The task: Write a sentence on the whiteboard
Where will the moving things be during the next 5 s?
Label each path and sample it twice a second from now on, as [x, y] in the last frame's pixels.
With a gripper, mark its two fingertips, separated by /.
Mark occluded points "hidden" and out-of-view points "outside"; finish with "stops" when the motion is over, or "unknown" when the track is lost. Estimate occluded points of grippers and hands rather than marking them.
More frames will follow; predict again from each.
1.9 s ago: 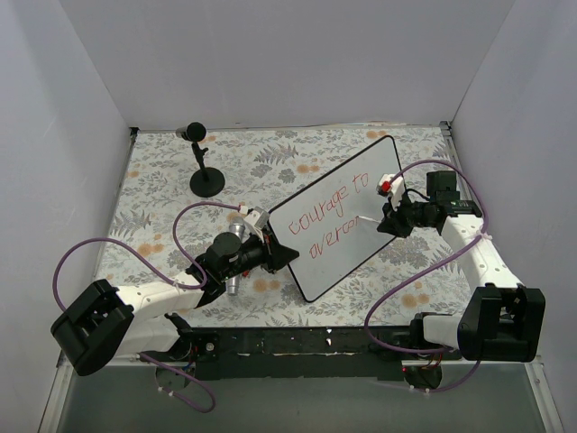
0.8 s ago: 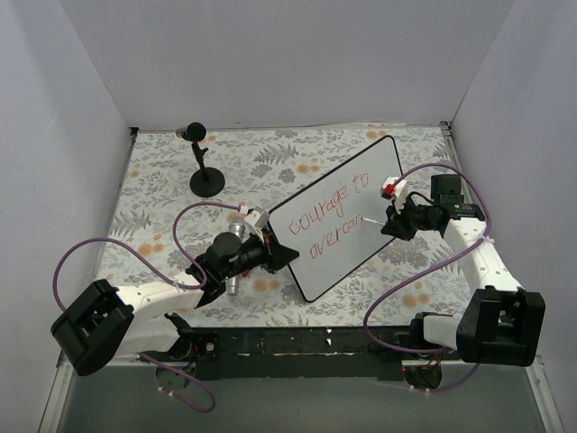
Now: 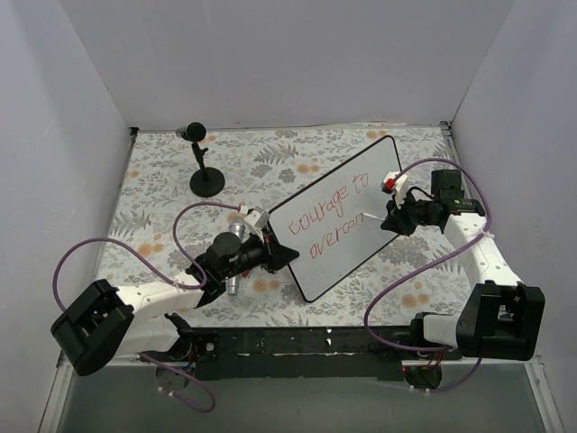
white marker with red tip: [379, 218] [380, 217] [385, 215] [386, 221] [384, 218] [379, 218] [378, 218] [379, 221] [380, 221] [385, 218] [393, 210]
robot's right gripper: [382, 224]/[383, 223] [383, 222]/[384, 221] [387, 221]/[388, 219] [389, 229]/[390, 228] [386, 223]/[387, 221] [382, 224]/[383, 223] [381, 224]/[382, 223] [383, 227]/[384, 226] [384, 227]/[385, 226] [387, 226]/[388, 224] [396, 215]/[397, 213]

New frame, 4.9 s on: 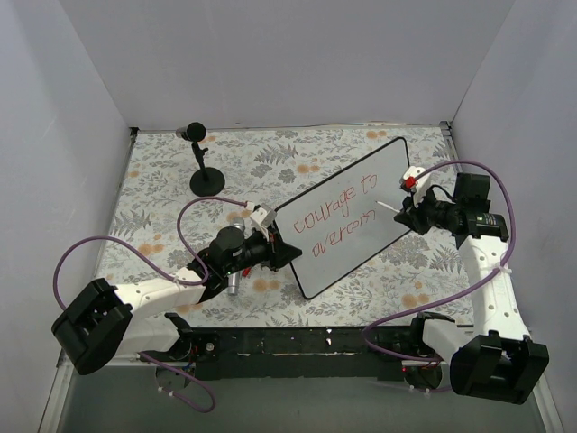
white marker with red tip: [393, 210] [392, 211] [392, 215] [392, 216] [391, 218] [390, 220] [389, 220] [389, 221] [389, 221] [398, 219] [395, 225]
robot's right gripper: [395, 215]/[396, 214] [395, 218]/[396, 216] [394, 221]/[396, 219] [394, 221]/[396, 220] [393, 224]/[394, 223] [392, 225]/[393, 224] [391, 226]/[393, 225] [391, 228]/[392, 226] [391, 228]/[393, 226] [400, 227]/[401, 225] [397, 231]/[398, 230]

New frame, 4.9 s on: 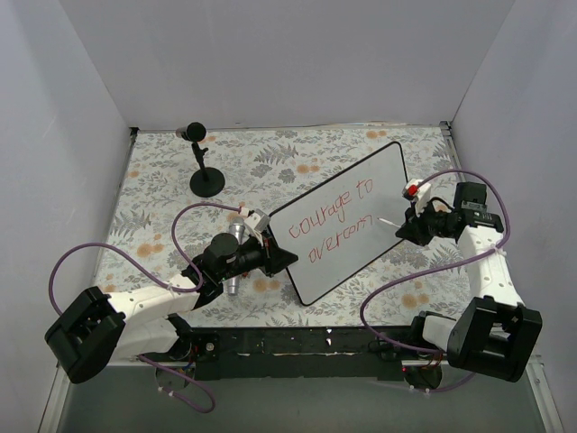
white marker with red tip: [395, 226] [393, 223] [394, 222] [396, 218] [397, 214] [394, 215] [392, 219] [393, 224] [398, 223] [406, 202] [409, 186]
robot's right gripper: [397, 231]/[398, 230] [395, 229]/[396, 227] [395, 228]/[396, 227] [399, 225]/[400, 224] [399, 219]/[400, 218] [394, 222]/[395, 220] [394, 226]/[395, 225] [395, 230]/[396, 229] [401, 230]/[402, 229] [410, 202]/[412, 200] [409, 200]/[410, 199]

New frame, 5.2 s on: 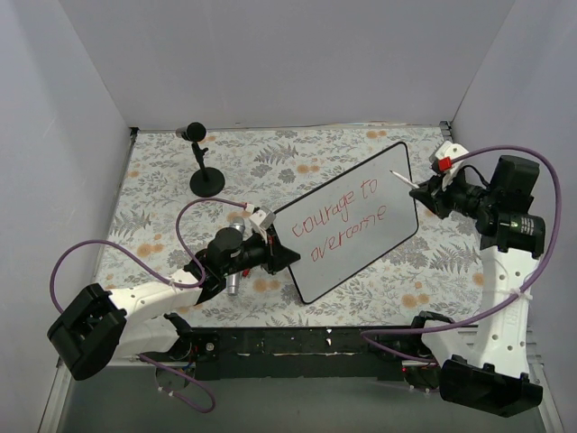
black-framed whiteboard: [347, 222] [345, 220] [346, 211] [351, 203] [354, 196] [356, 189] [359, 181] [361, 173] [365, 162] stops
robot's left gripper: [299, 255]/[300, 256] [299, 251]/[300, 252] [299, 225]/[301, 226] [307, 212]/[309, 213] [307, 203]/[309, 204] [308, 188]/[310, 189] [307, 176]/[308, 176] [309, 172]/[310, 172] [309, 155]/[309, 156] [317, 144]/[317, 144] [317, 137]/[317, 138]

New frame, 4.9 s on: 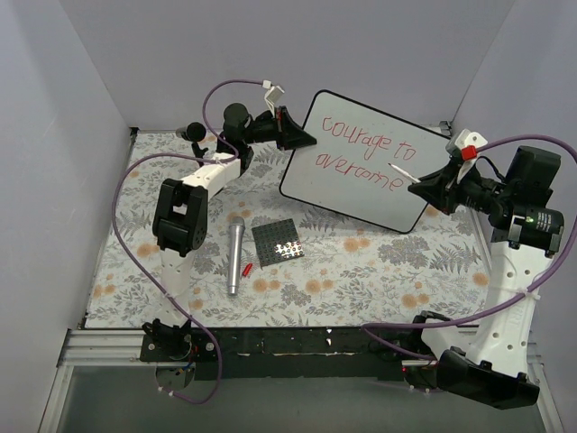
black-framed whiteboard: [366, 161] [366, 158] [366, 155] [381, 153] [378, 147] [375, 141] [373, 146] [372, 152] [369, 153] [366, 155] [363, 158]
robot's left gripper: [317, 139]/[317, 140] [320, 129]/[320, 129] [323, 121]/[323, 121] [338, 122]/[338, 122] [335, 111]/[336, 112] [326, 115]/[326, 116] [320, 120]/[320, 121] [320, 125]/[320, 126] [317, 128]/[317, 128] [312, 133]/[312, 133] [310, 140]/[310, 140]

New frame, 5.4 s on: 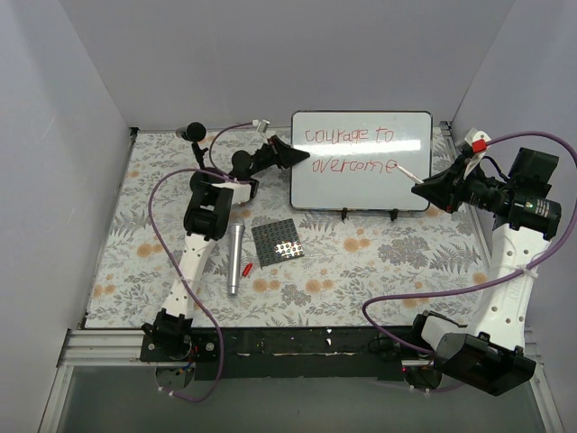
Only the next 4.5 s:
white marker with red tip: [415, 178] [414, 180] [413, 181] [413, 182] [413, 183] [413, 183] [412, 184] [411, 187] [395, 204] [374, 231]
robot's left gripper: [309, 153]/[309, 154] [314, 160]/[316, 163] [310, 155]/[315, 165] [306, 151]/[314, 163] [304, 153]/[313, 164] [299, 152]/[310, 163] [290, 159]/[304, 168] [275, 182]/[292, 187] [248, 187]/[271, 191] [243, 257]/[264, 250]
robot's right gripper: [414, 185]/[415, 184] [413, 187]/[414, 185] [413, 188]/[414, 187] [412, 189]/[413, 187] [412, 189]/[413, 187] [412, 189]/[413, 188] [411, 190]/[413, 188] [410, 192]/[411, 191] [401, 208]/[402, 206] [372, 240]/[372, 239]

